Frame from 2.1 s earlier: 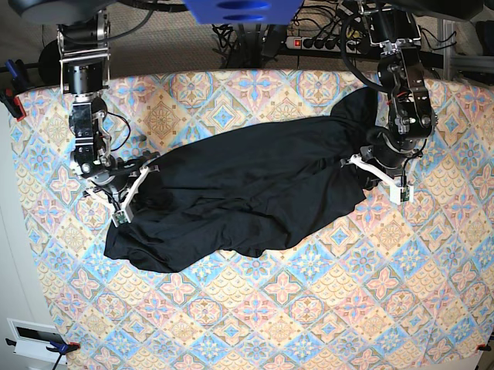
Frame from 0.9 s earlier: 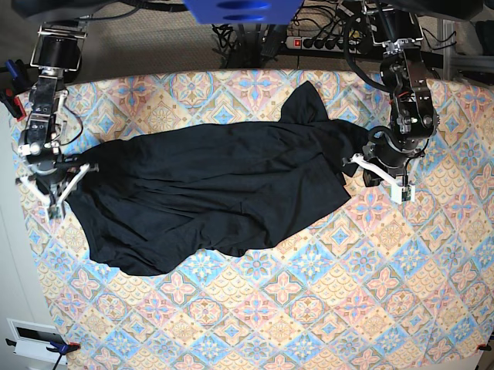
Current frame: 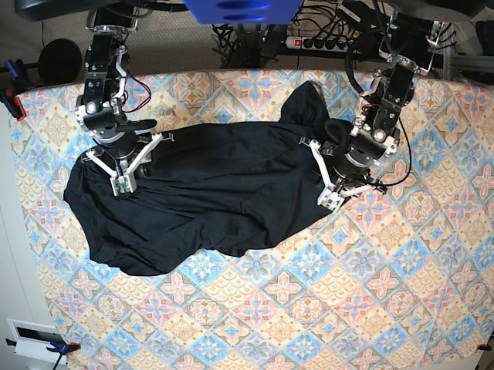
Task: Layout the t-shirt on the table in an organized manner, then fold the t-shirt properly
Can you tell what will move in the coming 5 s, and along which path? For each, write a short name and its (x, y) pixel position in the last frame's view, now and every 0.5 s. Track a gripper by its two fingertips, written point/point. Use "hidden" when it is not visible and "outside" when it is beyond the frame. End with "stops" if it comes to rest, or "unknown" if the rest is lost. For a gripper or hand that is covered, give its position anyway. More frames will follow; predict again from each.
black t-shirt: (209, 186) (209, 186) (209, 186) (209, 186) (209, 186) (209, 186) (220, 187) (230, 187) stops
robot's left gripper: (333, 187)/(321, 180) (319, 171)/(306, 162) (320, 170)/(311, 163) (321, 170)/(312, 163) (328, 169)/(319, 162) (352, 193)/(351, 193) (406, 224)/(406, 224) (386, 257)/(385, 256) (385, 243)/(361, 233) (357, 217)/(334, 207) (308, 168)/(290, 158)
robot's right gripper: (146, 169)/(136, 170) (163, 169)/(153, 170) (177, 159)/(167, 160) (188, 152)/(179, 154) (188, 152)/(179, 153) (188, 152)/(179, 153) (188, 151)/(179, 153) (185, 137)/(176, 139) (205, 117)/(195, 121) (239, 116)/(229, 121) (200, 160)/(181, 167)

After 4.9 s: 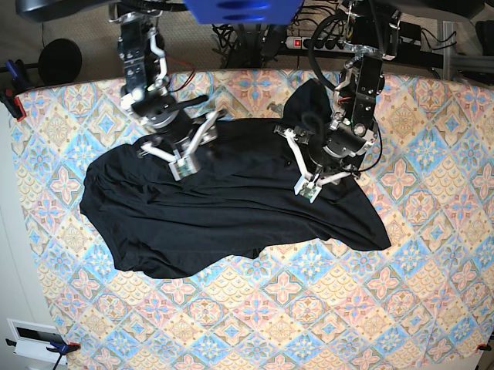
black t-shirt: (230, 187) (230, 187) (230, 187) (233, 187) (233, 187) (233, 187) (233, 187) (233, 187) (237, 187) (262, 193) (263, 193)
robot's left gripper: (309, 173)/(292, 163) (338, 177)/(322, 167) (336, 167)/(335, 167) (381, 170)/(381, 169) (417, 177)/(417, 177) (316, 189)/(316, 189) (268, 170)/(267, 170) (285, 163)/(284, 162) (319, 173)/(319, 173) (359, 187)/(358, 187) (354, 183)/(341, 178)
robot's right gripper: (219, 150)/(200, 158) (175, 162)/(156, 166) stops

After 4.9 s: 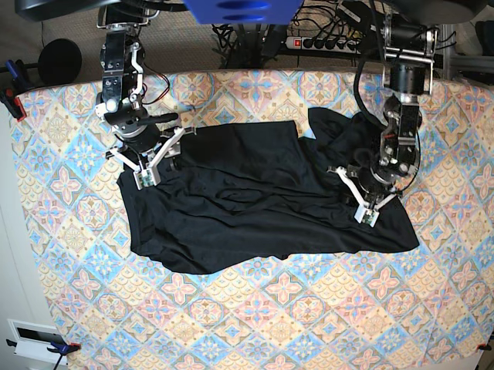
robot's left gripper: (355, 188)/(348, 186) (321, 182)/(303, 172) (351, 129)/(334, 117) (391, 148)/(372, 143) (362, 164)/(361, 163) (378, 187)/(377, 188) (367, 185)/(367, 185) (389, 187)/(389, 187) (425, 216)/(425, 217) (416, 209)/(415, 210) (366, 204)/(366, 204)
robot's right gripper: (176, 164)/(157, 169) (142, 167)/(123, 171) (141, 160)/(122, 164) (142, 159)/(123, 163) (144, 193)/(126, 198) (191, 192)/(188, 193) (180, 201)/(180, 201) (178, 222)/(178, 222) (163, 243)/(163, 243) (153, 265)/(150, 265) (116, 223)/(112, 223)

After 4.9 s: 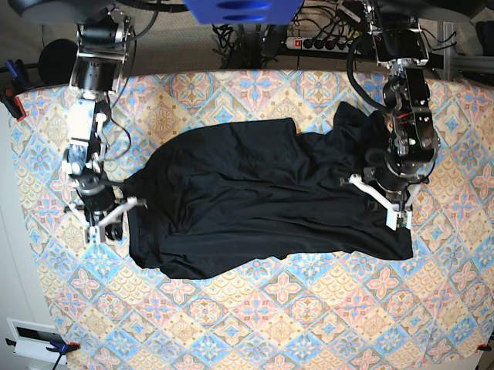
robot's left gripper: (369, 205)/(368, 205) (347, 178)/(334, 175) (347, 178)/(331, 174) (349, 170)/(332, 167) (349, 169)/(332, 165) (350, 167)/(333, 163) (350, 162)/(334, 159) (296, 144)/(278, 136) (321, 117)/(298, 95) (375, 108)/(359, 90) (373, 122)/(360, 102)
robot's right gripper: (120, 235)/(116, 235) (95, 185)/(89, 185) (108, 174)/(100, 179) (119, 146)/(115, 152) (144, 147)/(141, 155) (162, 158)/(158, 174) (150, 169)/(146, 185) (151, 173)/(151, 174) stops

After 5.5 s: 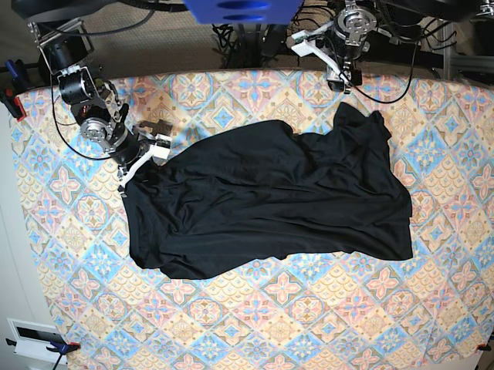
black t-shirt: (269, 197) (269, 197) (269, 197) (269, 197) (269, 197) (269, 197) (265, 196) (256, 193) (255, 198) (252, 221) (263, 269)
robot's left gripper: (341, 90)/(340, 70) (352, 101)/(349, 82) (373, 113)/(367, 95) (402, 134)/(396, 118) (384, 135)/(378, 119) (369, 145)/(365, 131) (351, 124)/(350, 121) (346, 128)/(345, 126) (390, 167)/(387, 166) (433, 211)/(429, 210) (467, 279)/(463, 279)
robot's right gripper: (149, 174)/(149, 174) (149, 173)/(149, 174) (149, 174)/(149, 174) (149, 173)/(149, 173) (151, 172)/(150, 173) (151, 173)/(150, 173) (143, 170)/(143, 171) (126, 159)/(126, 160) (91, 180)/(91, 180) (66, 215)/(66, 216) (66, 296)/(66, 297)

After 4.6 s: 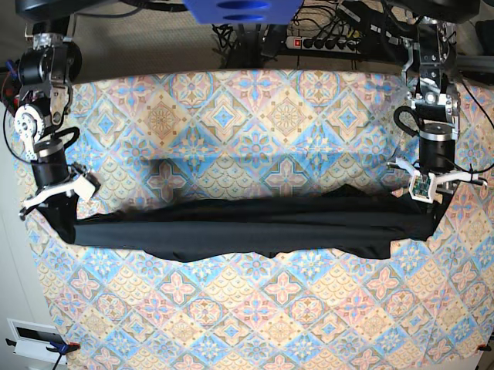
black t-shirt: (251, 226) (266, 280) (256, 283) (246, 285) (235, 288) (207, 239) (193, 197) (188, 195) (183, 194) (179, 193) (179, 193)
robot's left gripper: (438, 223)/(435, 222) (474, 304)/(470, 304) outside outside (446, 313)/(442, 312) (425, 269)/(423, 268) (426, 252)/(425, 252) (345, 208)/(343, 207) (217, 207)/(217, 206) (210, 192)/(205, 180) (220, 144)/(221, 114)
robot's right gripper: (62, 235)/(61, 235) (64, 321)/(63, 321) outside outside (13, 335)/(12, 336) outside outside outside outside outside outside

